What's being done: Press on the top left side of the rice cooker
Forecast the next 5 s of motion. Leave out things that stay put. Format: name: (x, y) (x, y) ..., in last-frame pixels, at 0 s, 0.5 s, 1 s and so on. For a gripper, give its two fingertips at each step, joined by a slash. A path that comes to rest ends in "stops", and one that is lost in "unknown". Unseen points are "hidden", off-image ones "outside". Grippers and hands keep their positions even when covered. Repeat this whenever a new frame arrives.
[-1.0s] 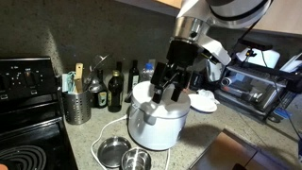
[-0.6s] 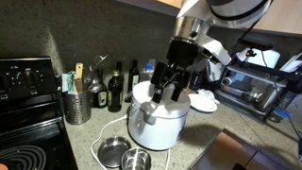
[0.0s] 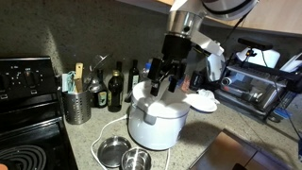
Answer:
gripper: (170, 92)/(154, 95) (167, 87)/(152, 92) (163, 87)/(154, 90) (158, 90)/(157, 91) (157, 91)/(157, 91) stops

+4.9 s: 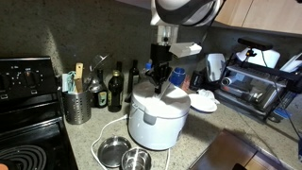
gripper: (158, 93)/(158, 93) (158, 93)/(158, 93) (158, 93)/(157, 93) (158, 94)/(158, 94) (158, 94)/(158, 94) (158, 94)/(157, 94) (157, 93)/(157, 93) (157, 93)/(157, 93) (157, 93)/(156, 93) (152, 93)/(152, 93) (150, 88)/(149, 89)

